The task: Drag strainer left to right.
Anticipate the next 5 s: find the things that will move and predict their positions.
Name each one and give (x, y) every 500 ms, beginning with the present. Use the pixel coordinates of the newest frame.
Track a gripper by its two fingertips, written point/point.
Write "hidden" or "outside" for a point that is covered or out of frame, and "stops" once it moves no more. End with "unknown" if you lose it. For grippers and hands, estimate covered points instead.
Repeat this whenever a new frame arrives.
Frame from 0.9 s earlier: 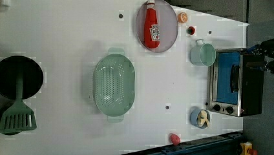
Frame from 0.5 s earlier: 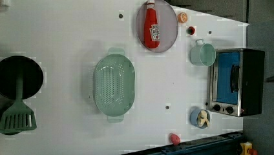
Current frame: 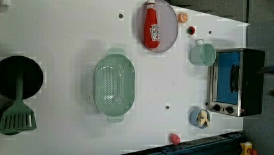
green oval strainer: (114, 85) (114, 85) (114, 85) (114, 85) (115, 85) (116, 86) (119, 84) (135, 84) (150, 83) (163, 81) (177, 82)
black robot gripper: (257, 72)/(269, 93) (167, 81)/(181, 106) (120, 85)/(129, 111) (114, 78)/(118, 101) (114, 77)/(117, 98) (115, 77)/(118, 97) (122, 73)/(123, 93) (137, 72)/(138, 92) (152, 71)/(154, 89) (166, 68)/(167, 86) (177, 71)/(179, 88)

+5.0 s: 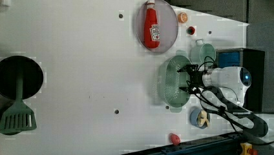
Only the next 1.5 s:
green oval strainer: (177, 81) (182, 83) stops
black robot gripper: (177, 71)/(179, 88) (182, 72)/(185, 89) (184, 73)/(190, 90) (202, 66)/(210, 83)

